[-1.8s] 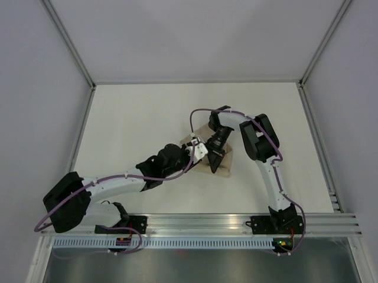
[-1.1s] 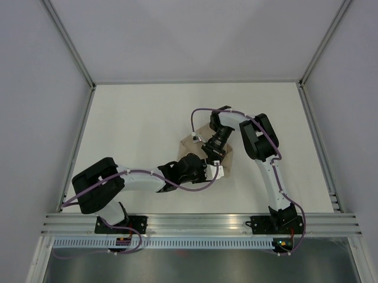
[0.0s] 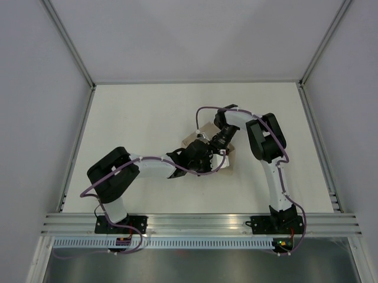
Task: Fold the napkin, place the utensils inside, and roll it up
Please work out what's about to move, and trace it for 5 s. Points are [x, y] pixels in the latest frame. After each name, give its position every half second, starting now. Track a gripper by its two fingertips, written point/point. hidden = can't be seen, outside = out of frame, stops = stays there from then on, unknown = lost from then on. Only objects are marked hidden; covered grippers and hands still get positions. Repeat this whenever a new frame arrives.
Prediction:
beige cloth napkin: [210, 149] [209, 150] [207, 150] [206, 151] stops
robot's left gripper: [213, 167]/[213, 167] [215, 165]/[215, 165] [214, 163]/[214, 163] [213, 165]/[213, 165] [213, 165]/[213, 165] [213, 165]/[213, 165] [211, 165]/[211, 166] [204, 146]/[206, 148] [177, 123]/[180, 125] [203, 155]/[206, 162] [203, 159]/[206, 169]
robot's right gripper: [215, 170]/[217, 169] [220, 145]/[223, 141] [229, 154]/[232, 146] [217, 166]/[218, 154] [216, 168]/[216, 157] [216, 171]/[216, 164] [215, 170]/[215, 166] [214, 171]/[214, 168] [214, 170]/[214, 167] stops

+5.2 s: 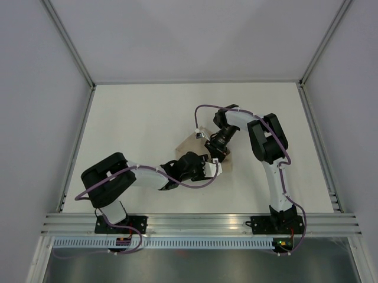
robot's left gripper: [203, 160]/[206, 171] [208, 166]/[208, 167] [210, 165]/[210, 166] [211, 163]/[211, 164] [211, 166]/[211, 166] [211, 167]/[211, 167] [210, 149]/[211, 152] [188, 132]/[191, 135] [201, 144]/[206, 152] [208, 155]/[210, 166] [210, 155]/[211, 166]
robot's right gripper: [214, 169]/[214, 168] [214, 169]/[215, 168] [217, 165]/[217, 161] [232, 152]/[235, 144] [220, 168]/[221, 154] [217, 166]/[217, 164] stops

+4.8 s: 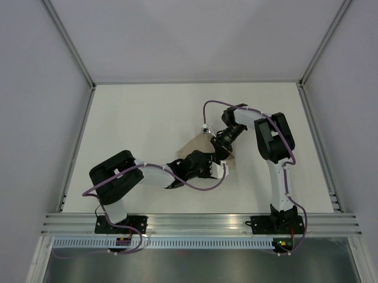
robot's left gripper: [210, 155]/[212, 167] [211, 159]/[211, 164] [212, 160]/[212, 161] [212, 159]/[213, 160] [216, 165]/[216, 166] [217, 167]/[218, 167] [217, 165]/[218, 168] [211, 155]/[212, 158] [194, 125]/[197, 128] [186, 122]/[191, 127] [204, 146]/[208, 155]
robot's right gripper: [217, 165]/[217, 164] [218, 165]/[218, 164] [223, 157]/[224, 152] [243, 151]/[246, 142] [228, 167]/[229, 153] [224, 172]/[225, 157] [224, 166]/[224, 164] [224, 166]/[224, 163] [221, 164]/[221, 162] [220, 161]/[220, 159] [220, 161]/[220, 159]

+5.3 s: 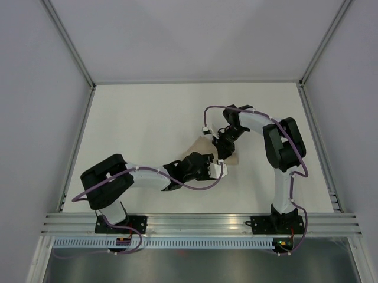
robot's left gripper: [208, 158]/[211, 169] [206, 153]/[209, 165] [206, 157]/[207, 158] [214, 160]/[214, 161] [216, 160]/[216, 161] [216, 161]/[217, 162] [217, 163]/[218, 164] [217, 161]/[218, 165] [210, 150]/[213, 155] [185, 106]/[196, 115] [170, 68]/[190, 79]
robot's right gripper: [220, 161]/[220, 159] [220, 161]/[220, 159] [220, 161]/[220, 159] [227, 159]/[229, 152] [238, 150]/[242, 140] [229, 169]/[232, 156] [227, 166]/[228, 155] [227, 163]/[227, 161] [227, 162]/[227, 160] stops

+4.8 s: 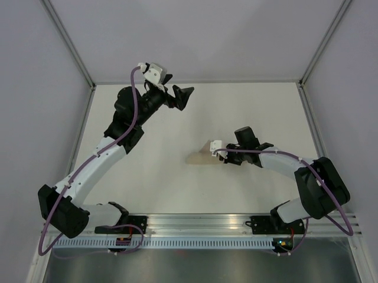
robot's left gripper: [173, 75]/[192, 87] [172, 77]/[190, 87] [183, 117]/[198, 131] [204, 138]/[213, 155] [210, 145]/[214, 163] [215, 148]/[217, 160] [217, 157]/[218, 159] [218, 160]/[218, 162] [219, 161]/[220, 162] [221, 163]/[221, 164] [220, 163]/[221, 166]
robot's right gripper: [225, 160]/[225, 157] [222, 158]/[222, 156] [221, 156]/[221, 154] [221, 155]/[221, 154] [221, 156]/[222, 154] [222, 157]/[222, 156] [223, 161]/[224, 156] [237, 145]/[241, 138] [236, 164]/[240, 152] [227, 168]/[229, 154] [225, 169]/[227, 156]

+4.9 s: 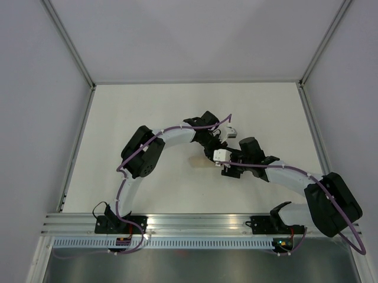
robot's left gripper: [221, 163]/[221, 165] [220, 163]/[222, 168] [211, 150]/[215, 156] [190, 126]/[198, 132] [189, 124]/[198, 133] [208, 142]/[213, 157] [215, 150]/[218, 166] [218, 153]/[219, 163] [219, 157]/[219, 160] stops
robot's right gripper: [225, 171]/[227, 157] [227, 164]/[227, 161] [227, 165]/[227, 162] [226, 164]/[226, 161] [226, 160]/[226, 158] [226, 160]/[226, 158] [226, 160]/[226, 158] [226, 160]/[226, 158] [226, 161]/[227, 155] [233, 143]/[236, 137] [243, 150]/[248, 139]

